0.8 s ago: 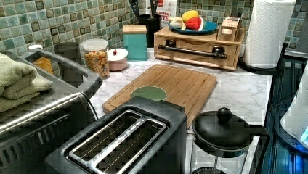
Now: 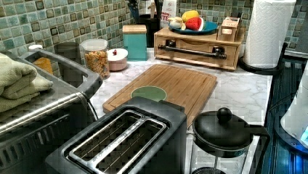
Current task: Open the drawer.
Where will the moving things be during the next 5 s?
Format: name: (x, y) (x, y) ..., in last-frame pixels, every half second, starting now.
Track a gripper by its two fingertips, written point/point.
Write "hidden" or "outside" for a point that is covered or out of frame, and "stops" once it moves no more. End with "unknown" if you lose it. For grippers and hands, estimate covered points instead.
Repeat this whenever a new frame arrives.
robot gripper: (137, 22)/(158, 18) (156, 32)/(169, 27) (173, 36)/(183, 29) (182, 42)/(192, 34) (177, 47)/(187, 39) (172, 51)/(182, 42) (175, 54)/(185, 44) (173, 61)/(184, 51) (174, 68)/(185, 58) (175, 70)/(185, 60) (171, 71)/(183, 62)

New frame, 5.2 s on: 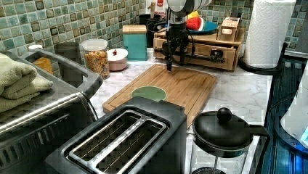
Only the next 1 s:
wooden drawer with black handle: (197, 47) (190, 54) (186, 59)
robot gripper: (169, 71)/(181, 63) (158, 84)/(171, 75) (153, 88)/(167, 81)

